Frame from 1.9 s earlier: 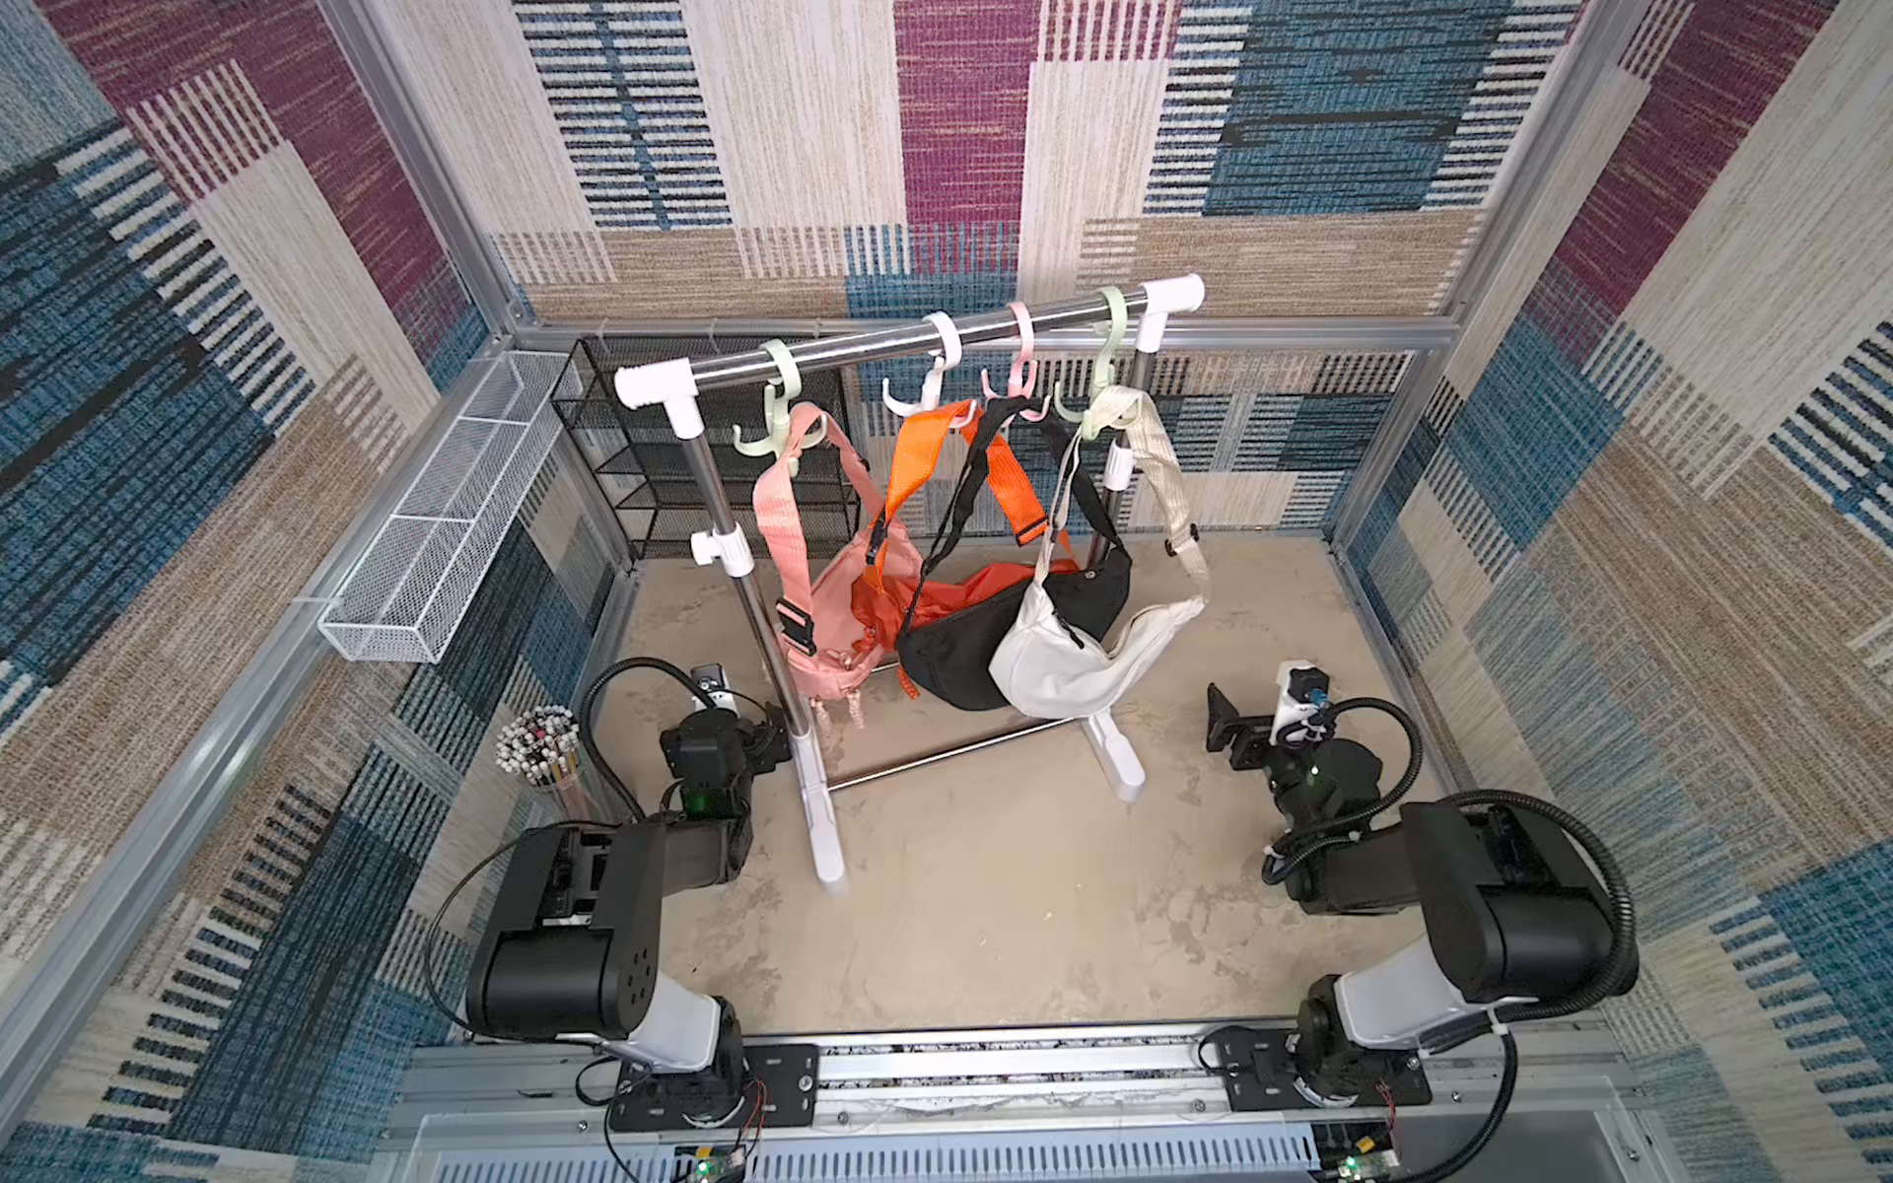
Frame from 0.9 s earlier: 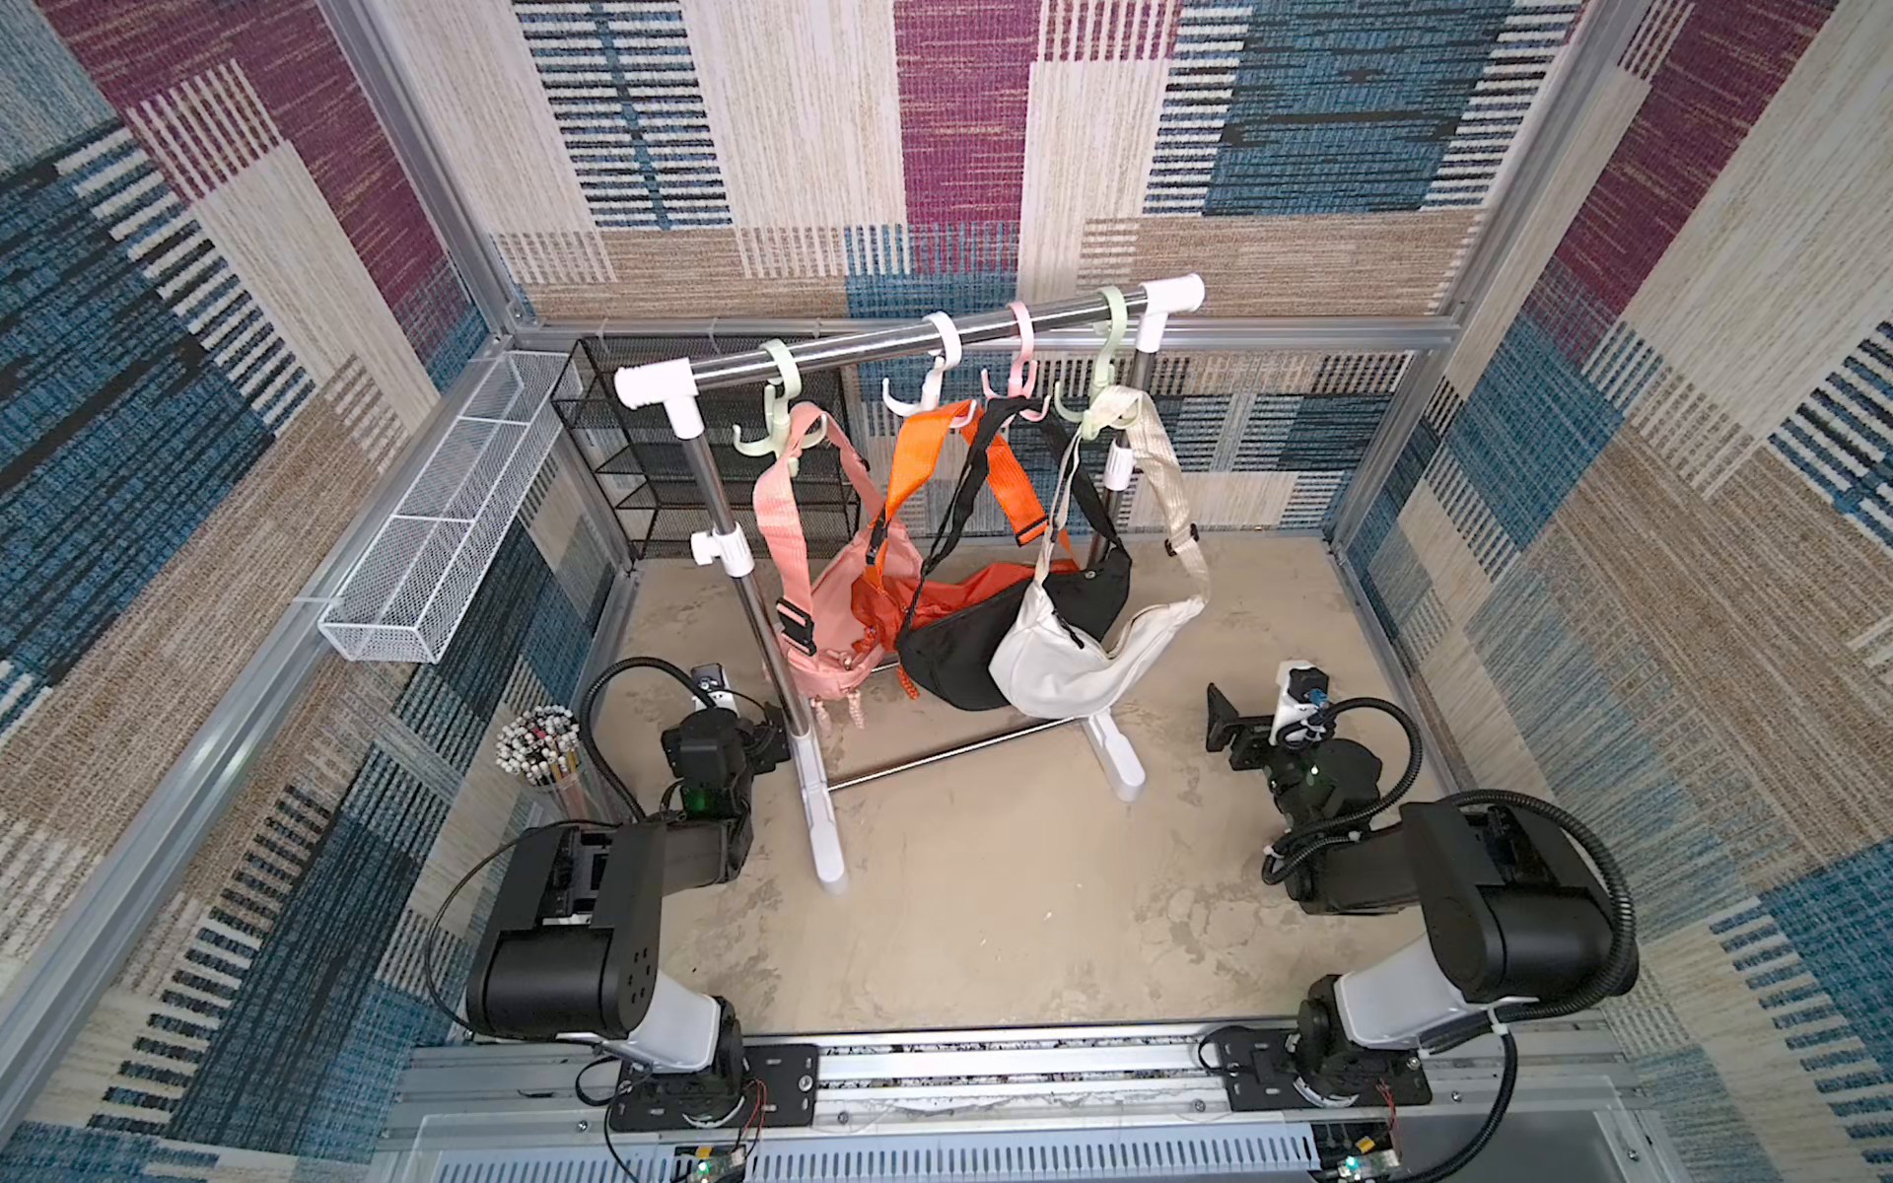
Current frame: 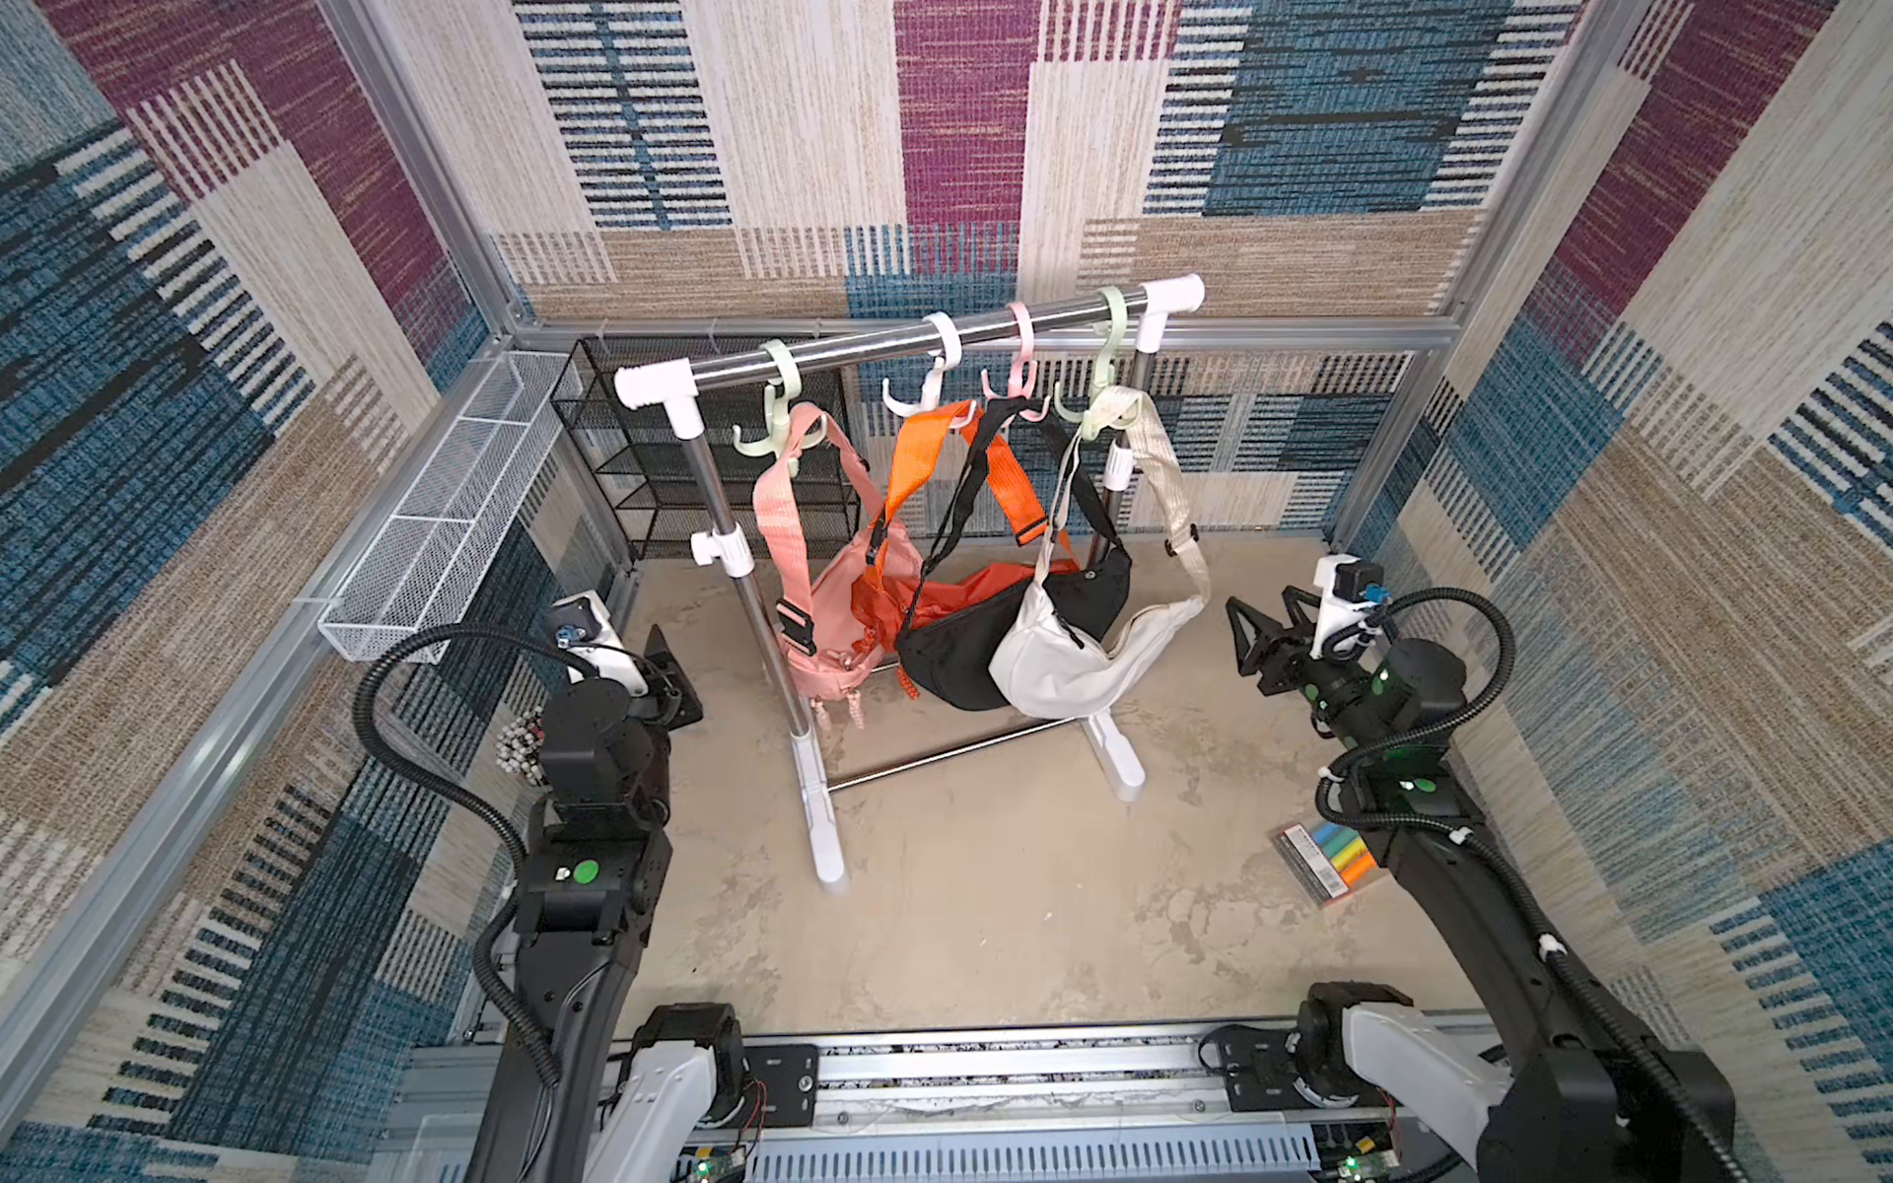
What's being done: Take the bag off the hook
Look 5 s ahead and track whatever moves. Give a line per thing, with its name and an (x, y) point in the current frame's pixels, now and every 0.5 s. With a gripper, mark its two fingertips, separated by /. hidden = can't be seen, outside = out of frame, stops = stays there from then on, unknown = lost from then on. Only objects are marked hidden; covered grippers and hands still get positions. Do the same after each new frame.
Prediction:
white sling bag: (1092, 621) (1092, 621) (1092, 621) (1092, 621) (1092, 621) (1092, 621) (1092, 621) (1093, 619) (1096, 616) (1100, 607) (1117, 581)
robot's left gripper: (610, 646)/(656, 631) (636, 598)/(679, 597) (779, 590)/(810, 603) (954, 599)/(979, 612) (1028, 594)/(1053, 607) (1056, 576)/(1074, 585) (1044, 574)/(1068, 585) (1022, 559)/(1062, 576) (1039, 538)/(1070, 550) (1050, 539)/(1053, 539) (1045, 517)/(1048, 518)
robot's right gripper: (1231, 600)/(1283, 591) (1247, 516)/(1299, 502) (1219, 478)/(1265, 466) (1199, 523)/(1240, 511) (1188, 579)/(1236, 559) (1183, 579)/(1226, 564) (1181, 573)/(1218, 558) (1183, 565)/(1204, 556) (1191, 560)/(1203, 555) (1202, 552)/(1204, 551) (1234, 515)/(1235, 514)

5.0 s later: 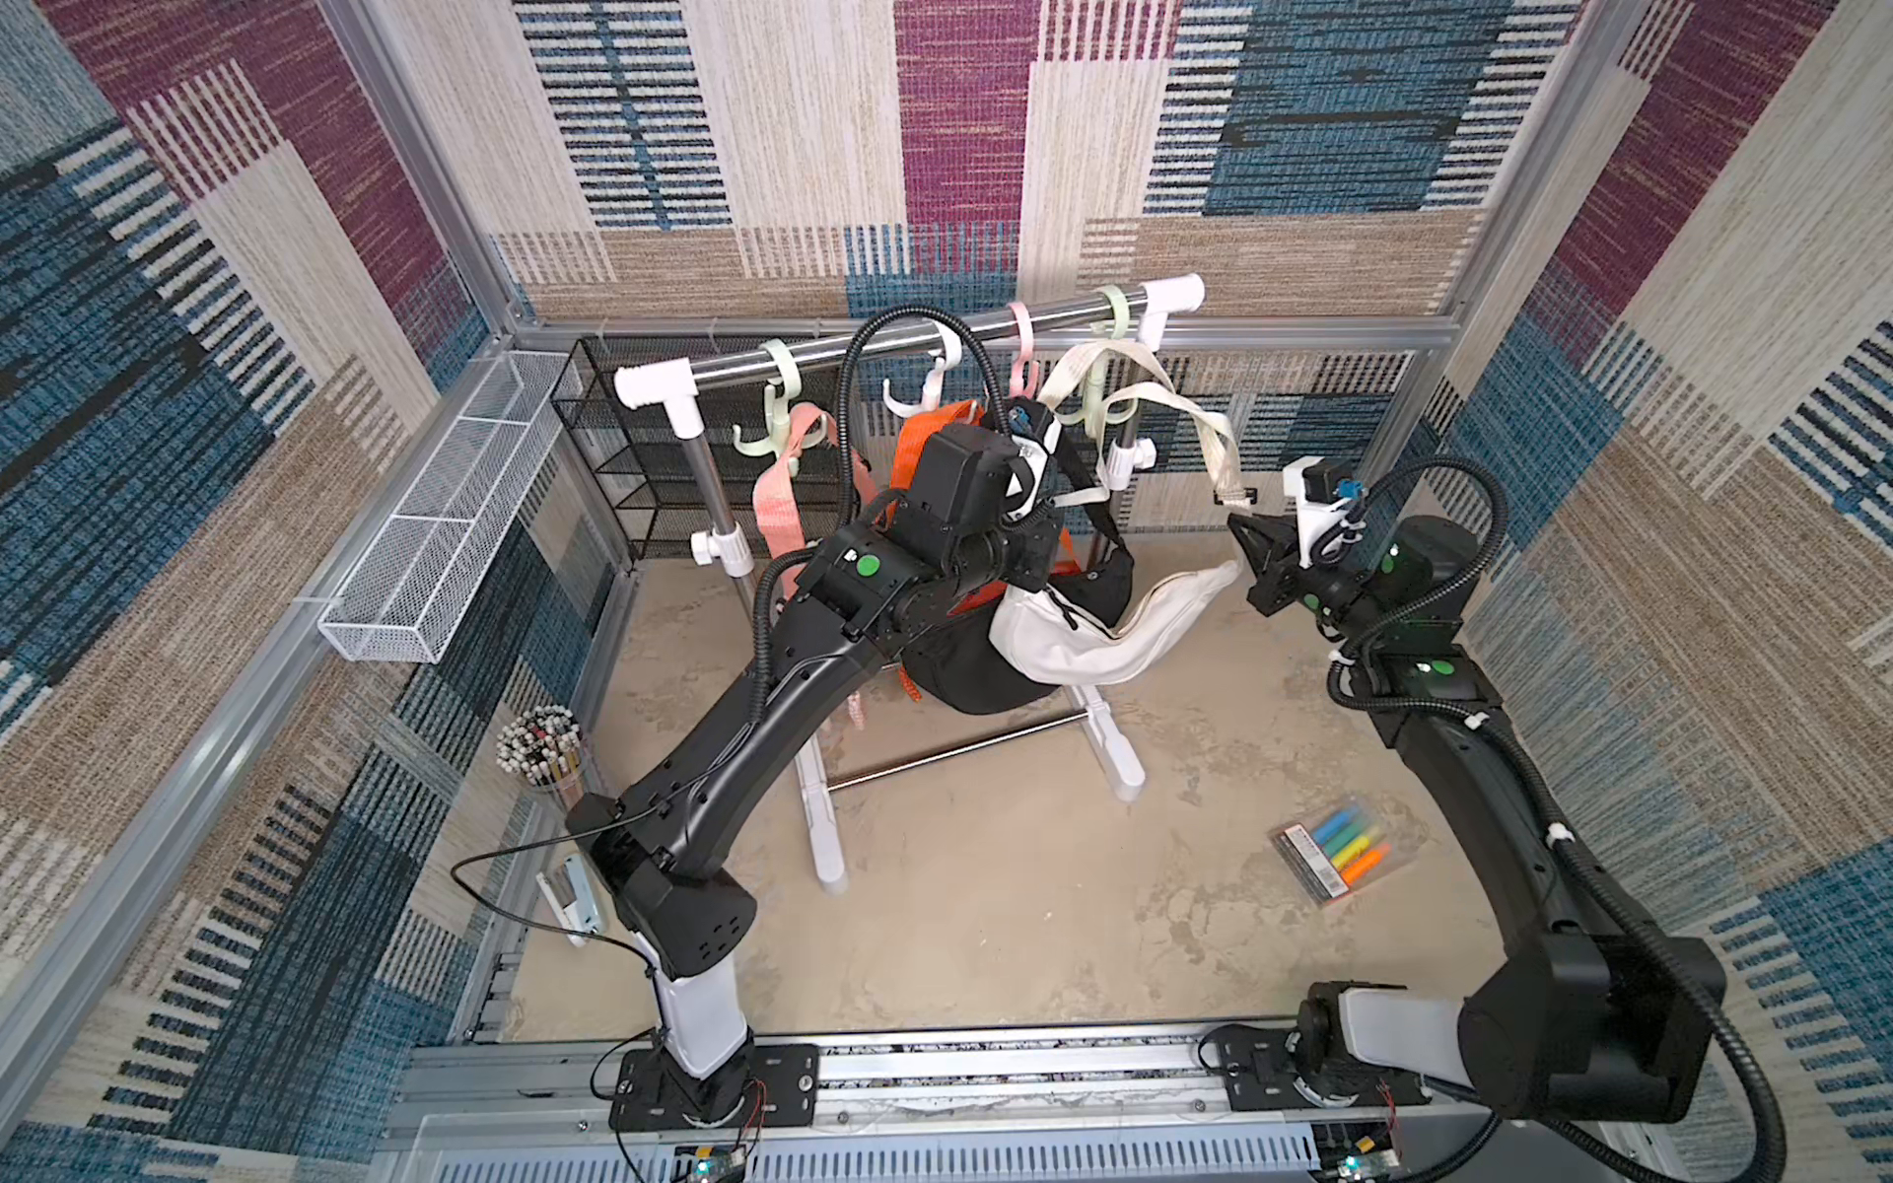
white sling bag: (1115, 577) (1135, 638) (1168, 725) (1213, 745) (1244, 738) (1253, 734) (1237, 746) (1241, 735) stops
robot's left gripper: (1044, 518)/(1047, 518) (1048, 523)/(1051, 525) (1054, 664)/(1057, 665) (1142, 697)/(1144, 697) (1187, 677)/(1190, 678) (1202, 649)/(1205, 650) (1182, 642)/(1216, 651) (1186, 624)/(1220, 633) (1194, 634)/(1222, 642) (1181, 712)/(1209, 721) (1140, 763)/(1165, 777)
robot's right gripper: (1230, 518)/(1231, 517) (1281, 488)/(1282, 488) (1310, 584)/(1311, 584) (1361, 629)/(1363, 629) (1390, 623)/(1391, 623) (1396, 618)/(1397, 618) (1367, 612)/(1368, 613) (1349, 575)/(1378, 586) (1357, 554)/(1400, 573) (1342, 559)/(1380, 576) (1293, 578)/(1324, 587)

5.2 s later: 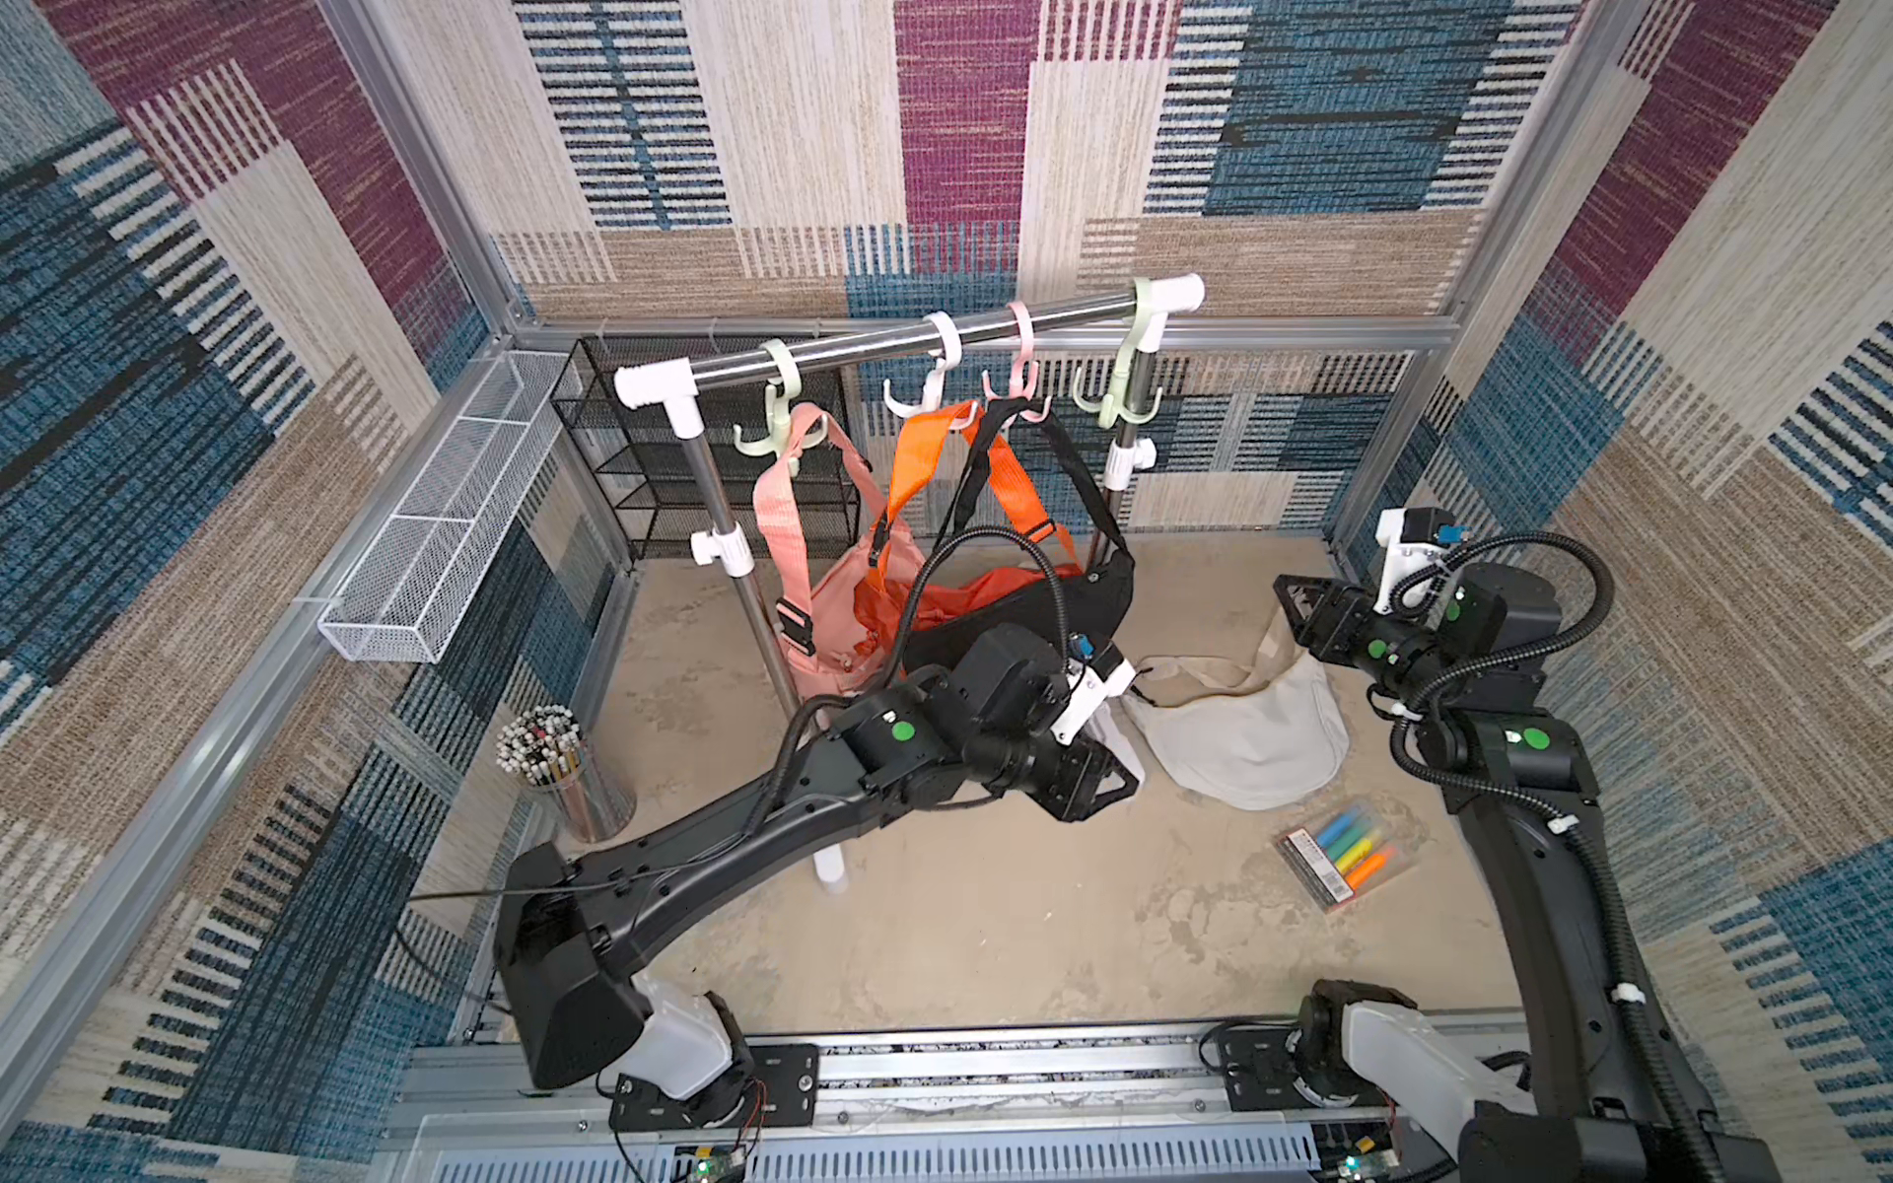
robot's left gripper: (1110, 769)/(1134, 786) (993, 709)/(1029, 732) (907, 659)/(946, 672) (899, 636)/(935, 646) (904, 625)/(935, 634) (901, 616)/(929, 623) (901, 622)/(928, 628) (901, 625)/(923, 630) (899, 626)/(921, 631) (899, 626)/(915, 629) (913, 613)/(914, 613)
robot's right gripper: (1278, 581)/(1308, 589) (1198, 592)/(1227, 591) (1150, 558)/(1182, 552) (1151, 534)/(1187, 526) (1136, 534)/(1172, 522) (1118, 544)/(1147, 526) (1111, 553)/(1140, 533) (1107, 556)/(1132, 537) (1108, 549)/(1123, 538) (1112, 545)/(1116, 541) (1122, 557)/(1126, 554)

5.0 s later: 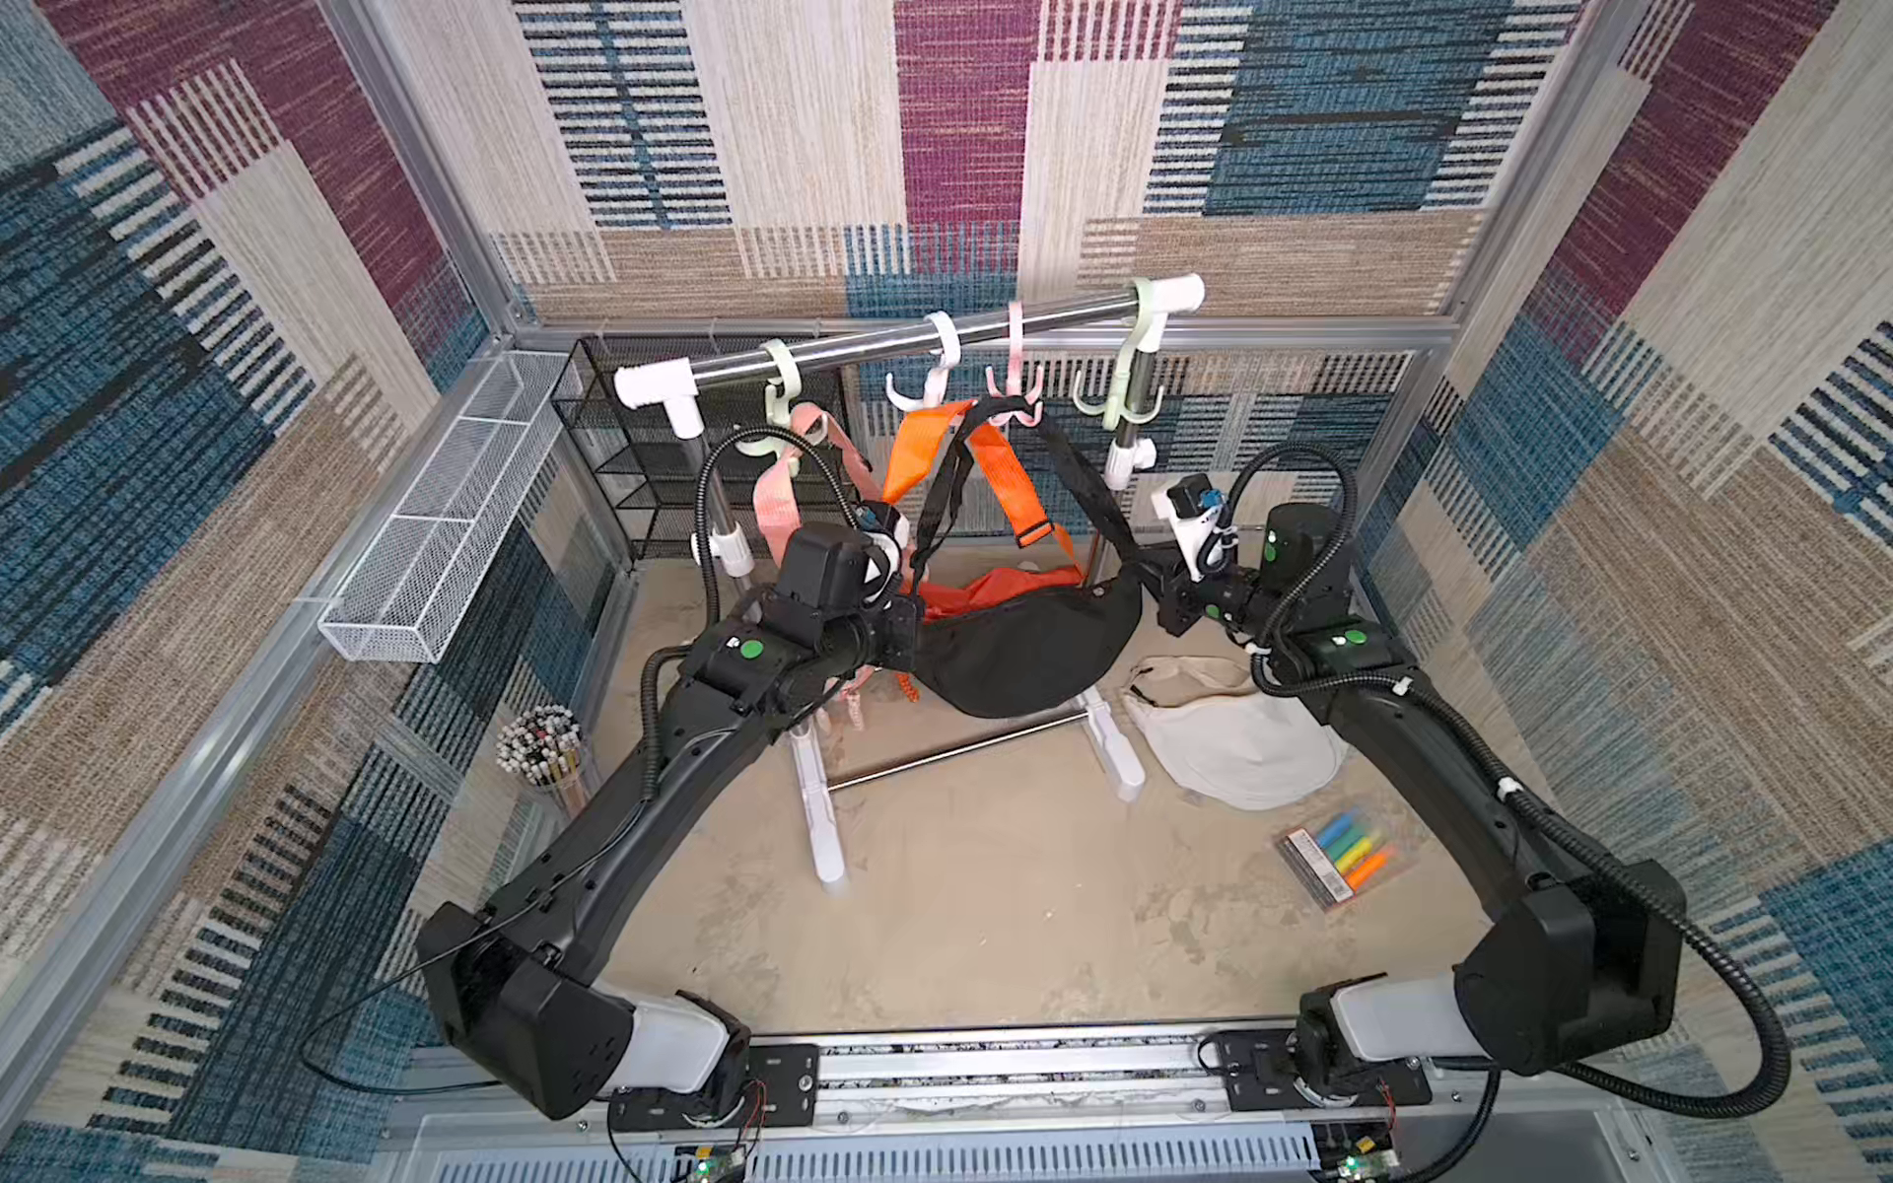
black sling bag: (1026, 615) (1029, 591) (1035, 565) (1052, 539) (1074, 503) (1100, 453) (1114, 506) (1123, 610) (1150, 685) (1170, 719) (1190, 752)
robot's left gripper: (914, 612)/(916, 612) (907, 595)/(907, 595) (900, 565)/(901, 565) (890, 519)/(890, 519) (880, 514)/(881, 514) (893, 423)/(894, 423) (887, 442)/(888, 442) (913, 552)/(914, 553) (983, 642)/(983, 642) (1048, 684)/(1048, 685) (1076, 712)/(1076, 712)
robot's right gripper: (1123, 556)/(1126, 553) (1138, 515)/(1141, 511) (1167, 475)/(1171, 473) (1201, 436)/(1204, 433) (1237, 431)/(1241, 429) (1277, 320)/(1281, 318) (1315, 341)/(1320, 339) (1317, 494)/(1321, 493) (1331, 614)/(1335, 614) (1343, 646)/(1347, 646) (1329, 676)/(1333, 677)

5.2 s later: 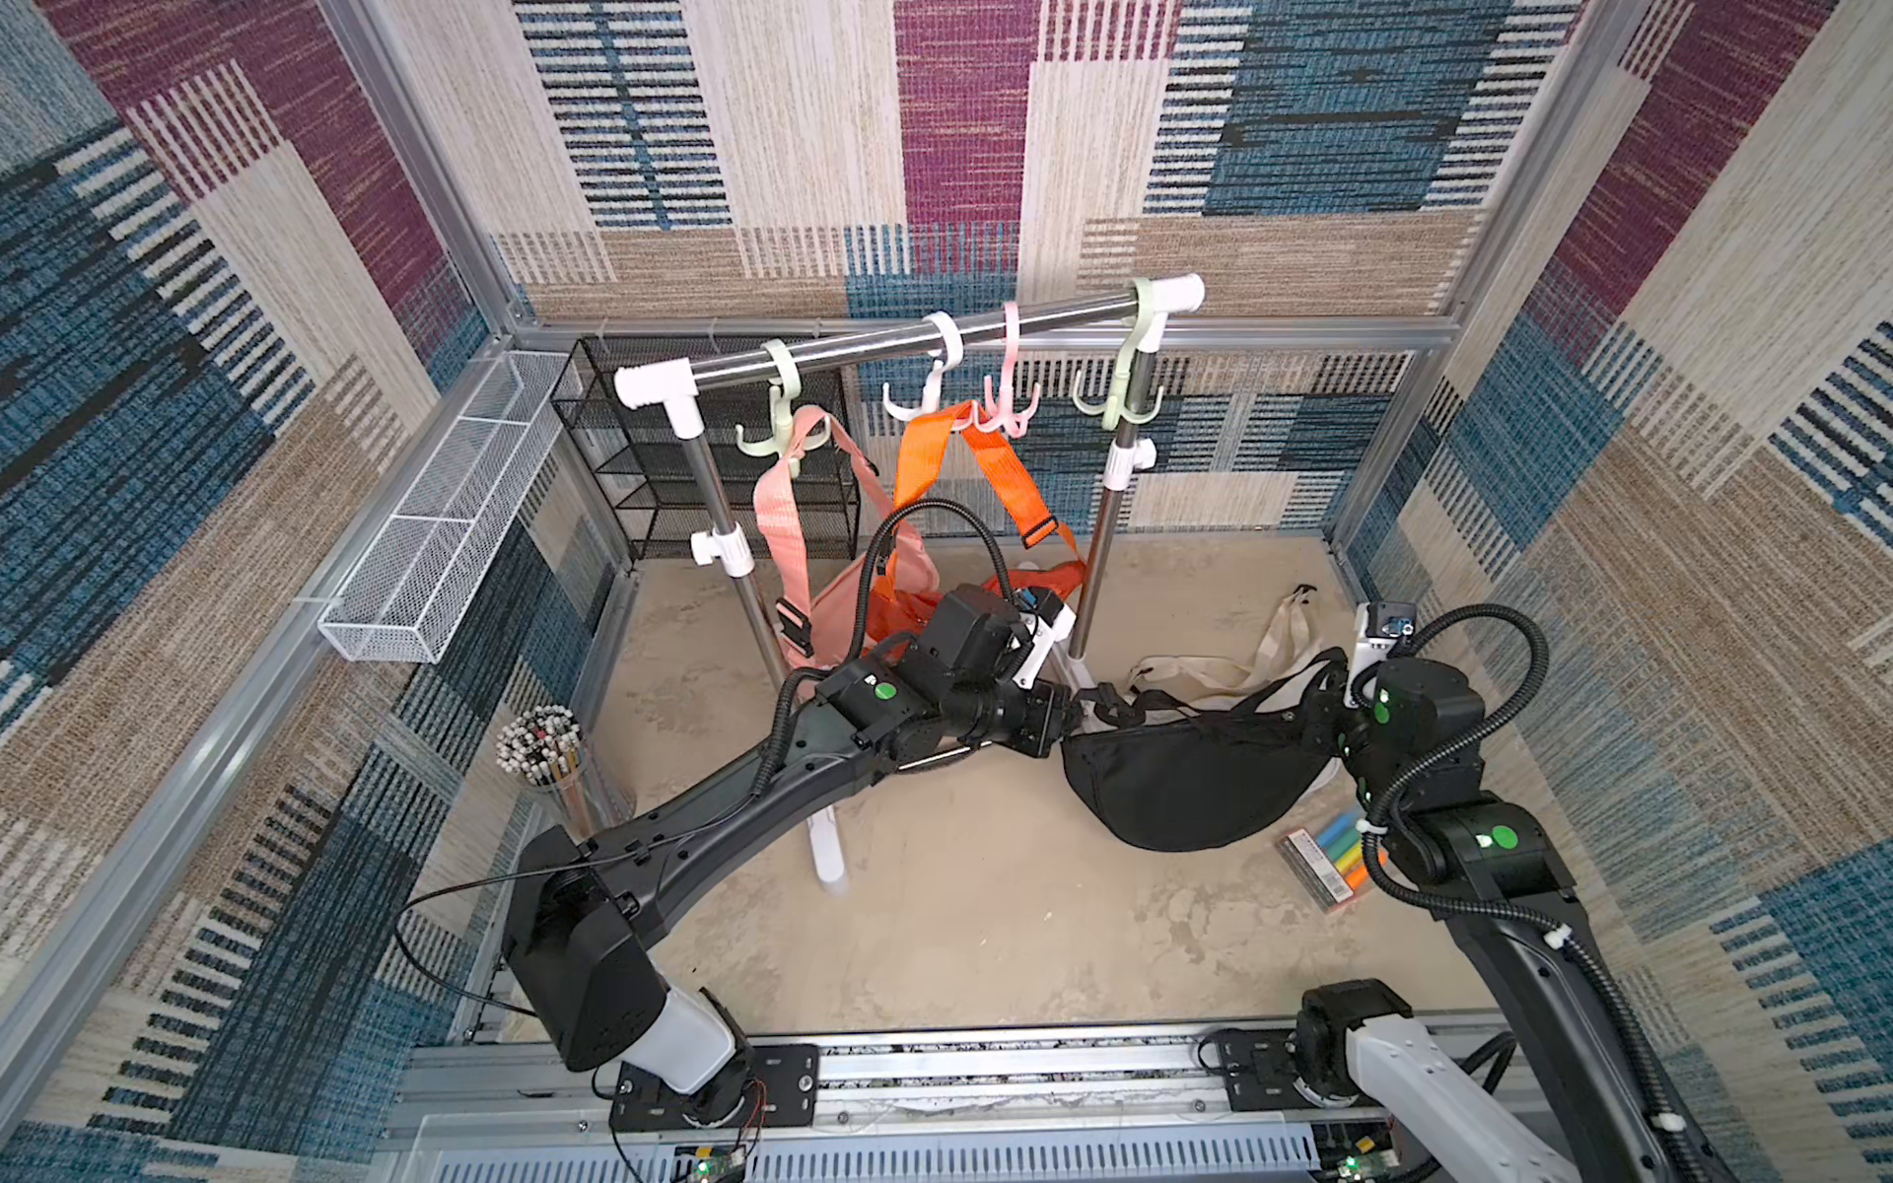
black sling bag: (1198, 766) (1218, 759) (1252, 751) (1273, 742) (1278, 735) (1254, 739) stops
robot's left gripper: (1079, 719)/(1080, 719) (1103, 712)/(1104, 712) (1120, 711)/(1120, 711) (1162, 675)/(1163, 675) (1164, 665)/(1170, 666) (1157, 656)/(1177, 658) (1163, 681)/(1185, 684) (1164, 710)/(1186, 715) (1164, 708)/(1186, 716) (1093, 747)/(1113, 761) (977, 757)/(1002, 776)
robot's right gripper: (1334, 675)/(1338, 675) (1352, 673)/(1356, 674) (1380, 675)/(1384, 676) (1404, 641)/(1407, 642) (1404, 627)/(1421, 634) (1403, 605)/(1439, 619) (1392, 597)/(1428, 613) (1383, 611)/(1417, 626) (1354, 593)/(1385, 605) (1288, 579)/(1316, 585) (1221, 599)/(1247, 597)

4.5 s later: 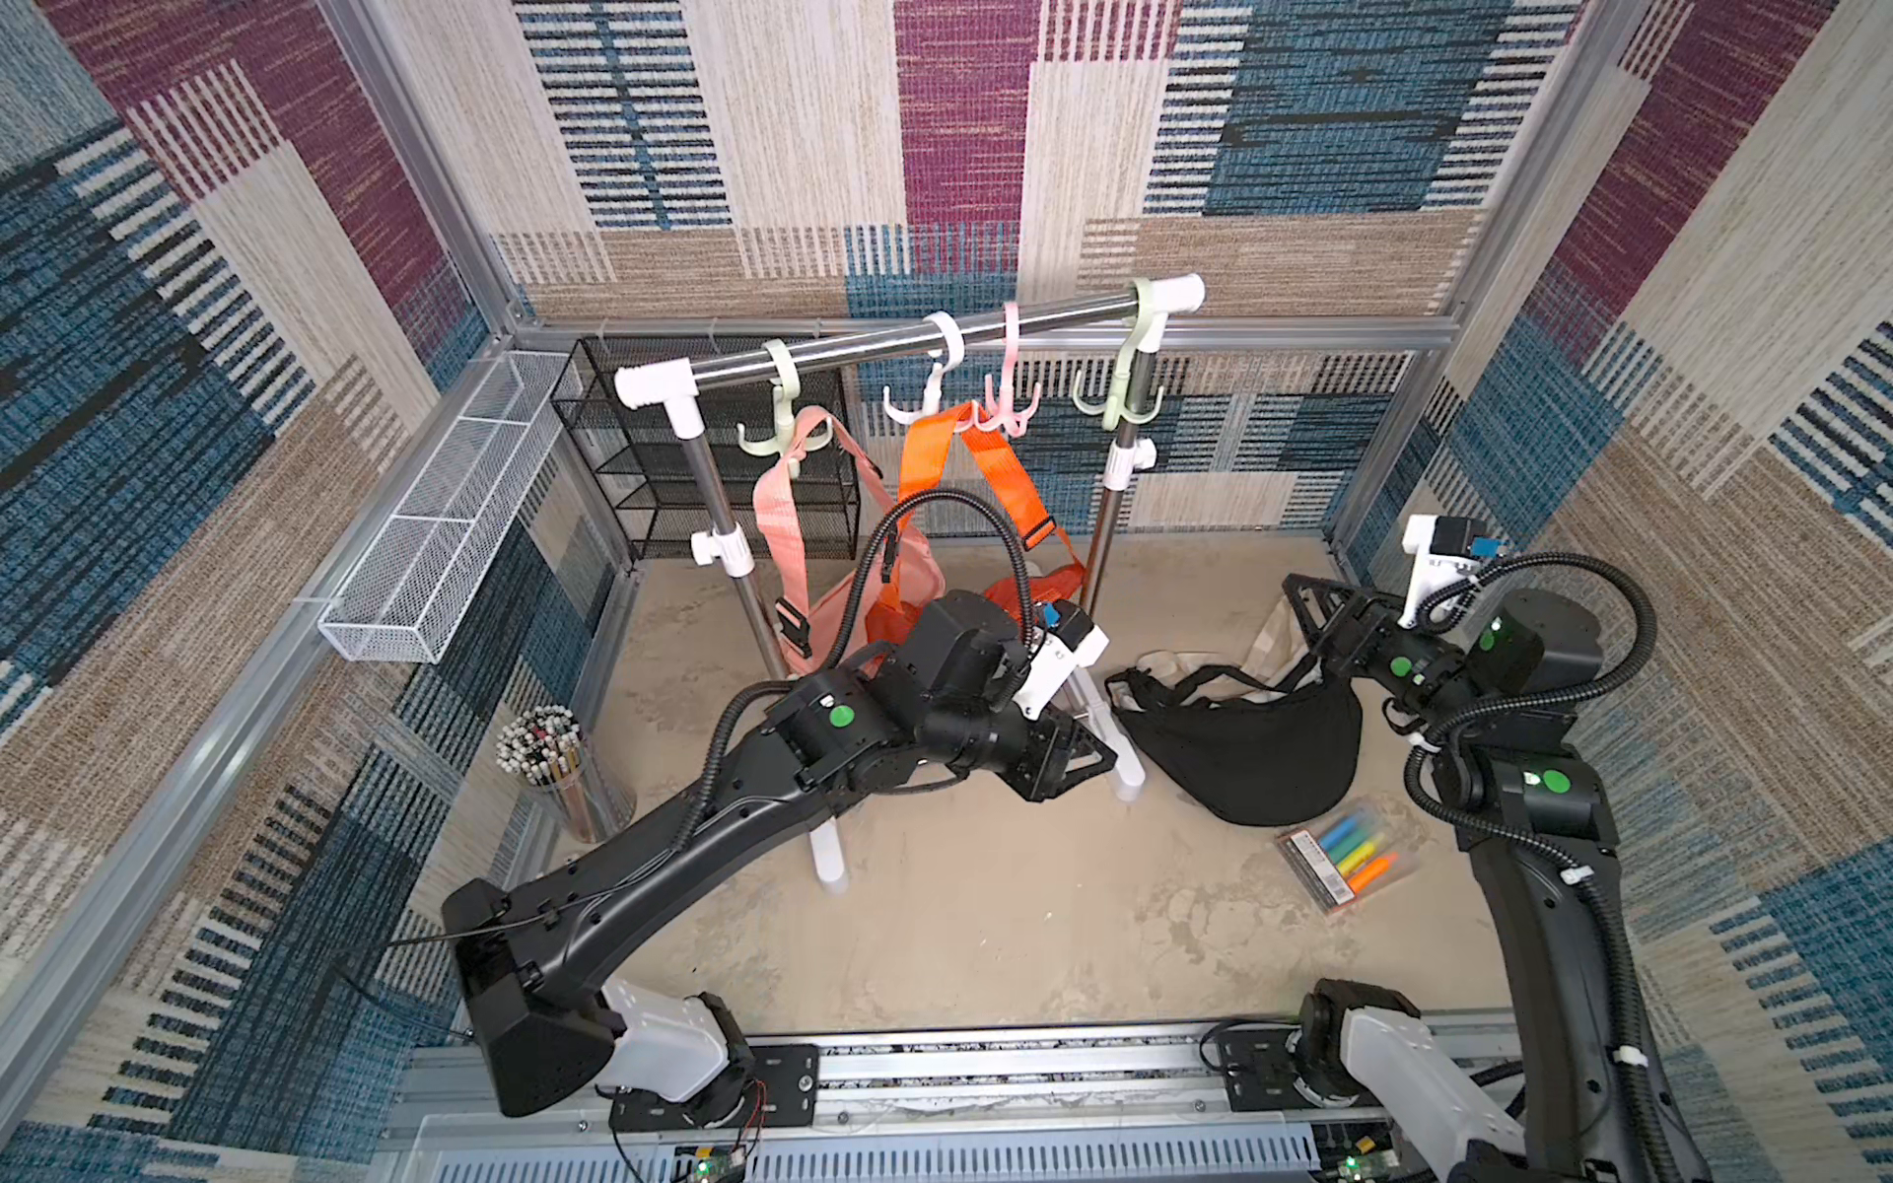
robot's left gripper: (1094, 747)/(1114, 761) (977, 757)/(1003, 776) (917, 737)/(950, 755) (888, 703)/(922, 716) (874, 659)/(909, 670) (861, 640)/(899, 650) (848, 658)/(885, 666) (858, 639)/(894, 646) (865, 602)/(902, 609) (864, 589)/(900, 595) (873, 585)/(906, 590)
robot's right gripper: (1288, 579)/(1316, 585) (1221, 599)/(1247, 597) (1146, 596)/(1175, 586) (1095, 589)/(1127, 573) (1097, 589)/(1131, 574) (1096, 568)/(1132, 552) (1088, 572)/(1125, 555) (1068, 573)/(1106, 551) (1046, 574)/(1082, 548) (1037, 568)/(1072, 539) (1034, 564)/(1068, 535)

